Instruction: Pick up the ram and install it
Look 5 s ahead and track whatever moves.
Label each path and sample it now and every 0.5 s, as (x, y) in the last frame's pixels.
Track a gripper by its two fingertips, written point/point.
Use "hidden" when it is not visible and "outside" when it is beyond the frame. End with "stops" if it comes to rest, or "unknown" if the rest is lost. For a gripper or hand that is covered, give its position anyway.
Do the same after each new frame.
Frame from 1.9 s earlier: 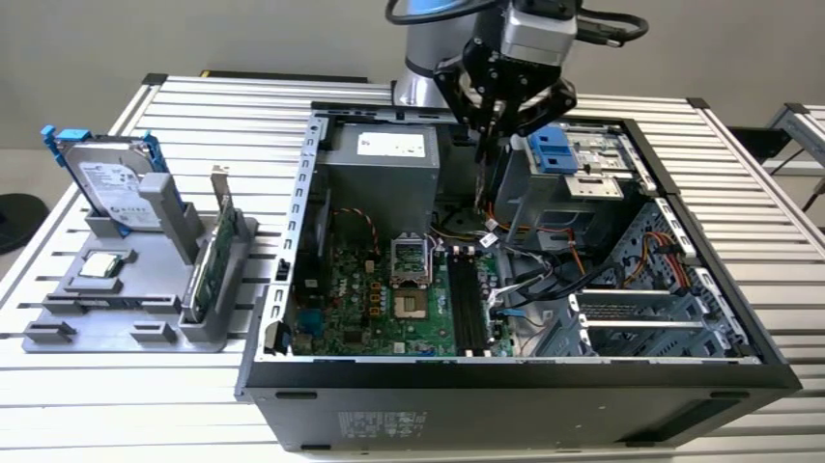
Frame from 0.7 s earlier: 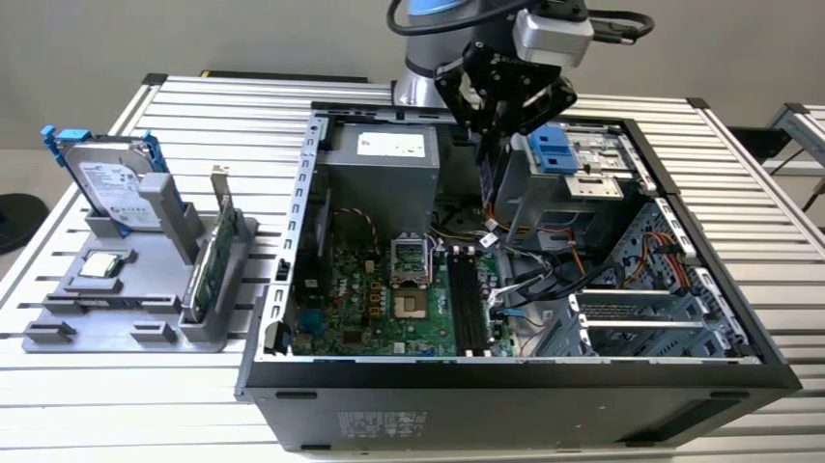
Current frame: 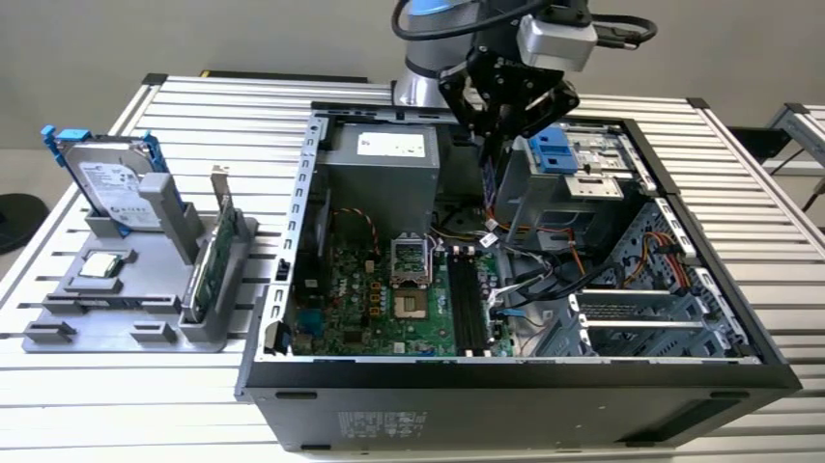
RAM stick: (490, 180) (492, 182) (493, 184) (494, 185) (494, 187) (494, 189) (494, 190) (493, 192) stops
gripper: (485, 162)/(485, 162) (488, 163)/(488, 163) (489, 165)/(489, 165) (489, 166)/(489, 166) (489, 167)/(489, 167) (489, 169)/(489, 169) (489, 171)/(489, 171) (488, 173)/(488, 173) (488, 176)/(488, 176) stops

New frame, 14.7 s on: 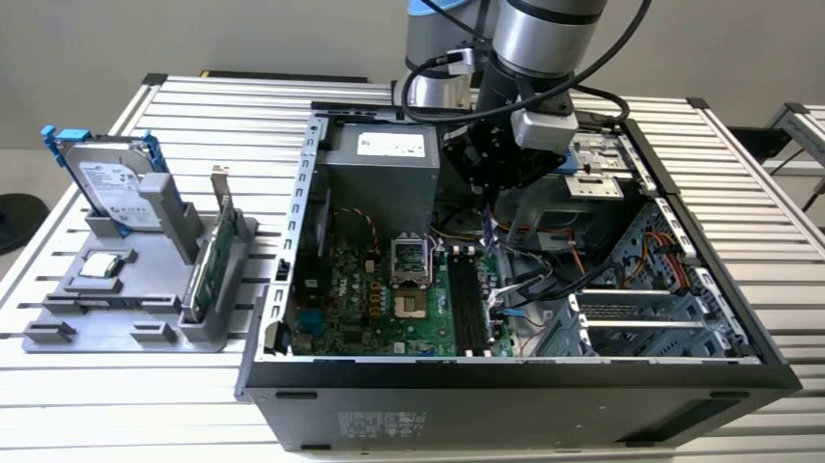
RAM stick: (486, 221) (486, 223) (485, 224) (484, 226) (483, 229) (483, 230) (483, 233) (485, 239) (487, 250) (489, 262) (487, 270)
gripper: (483, 205)/(483, 205) (483, 206)/(483, 206) (482, 208)/(482, 208) (481, 212)/(481, 212) (480, 216)/(480, 216) (480, 218)/(480, 218) (481, 222)/(481, 222) (482, 230)/(482, 230) (484, 241)/(484, 241) (485, 255)/(485, 255) (484, 260)/(484, 260)

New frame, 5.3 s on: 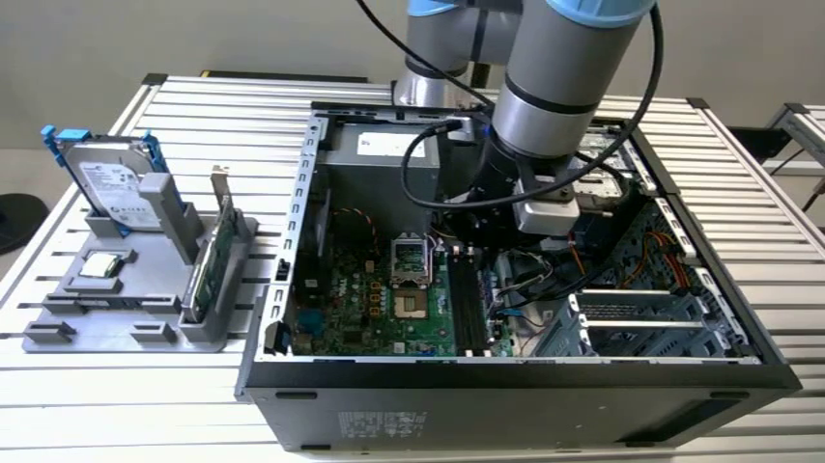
RAM stick: (486, 274) (484, 279) (483, 283) (483, 284) (483, 288) (483, 293) (482, 297) stops
gripper: (483, 264)/(483, 264) (482, 269)/(482, 269) (482, 269)/(482, 269) (482, 272)/(482, 272) (482, 278)/(482, 278) (481, 283)/(481, 283) stops

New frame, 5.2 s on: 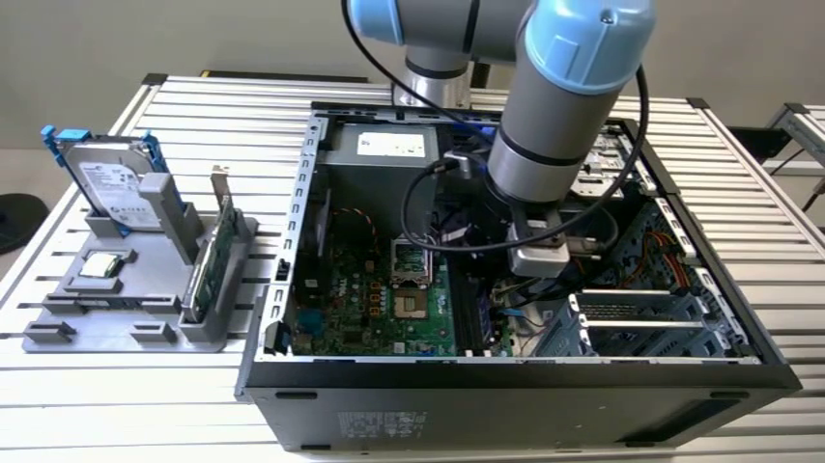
gripper: (481, 290)/(481, 290) (481, 292)/(481, 292) (481, 292)/(481, 292) (481, 292)/(481, 292) (481, 292)/(481, 292) (482, 292)/(482, 292) (483, 292)/(483, 292) (482, 293)/(482, 293) (482, 293)/(482, 293) (481, 293)/(481, 293) (450, 285)/(518, 289)

